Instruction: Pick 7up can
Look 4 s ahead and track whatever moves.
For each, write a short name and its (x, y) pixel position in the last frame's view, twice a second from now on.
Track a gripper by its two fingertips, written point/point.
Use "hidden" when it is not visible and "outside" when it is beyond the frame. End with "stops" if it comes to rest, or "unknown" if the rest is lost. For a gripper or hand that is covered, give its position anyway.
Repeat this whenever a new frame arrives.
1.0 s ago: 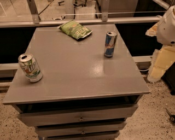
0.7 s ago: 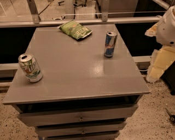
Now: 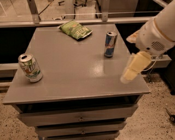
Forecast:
robot gripper: (124, 81)/(127, 39) (82, 82)/(92, 43) (67, 82)/(80, 43) (60, 83)/(73, 44) (45, 83)/(60, 46) (32, 84)/(48, 49) (24, 86)/(40, 51) (20, 79)/(32, 57) (20, 74)/(31, 58)

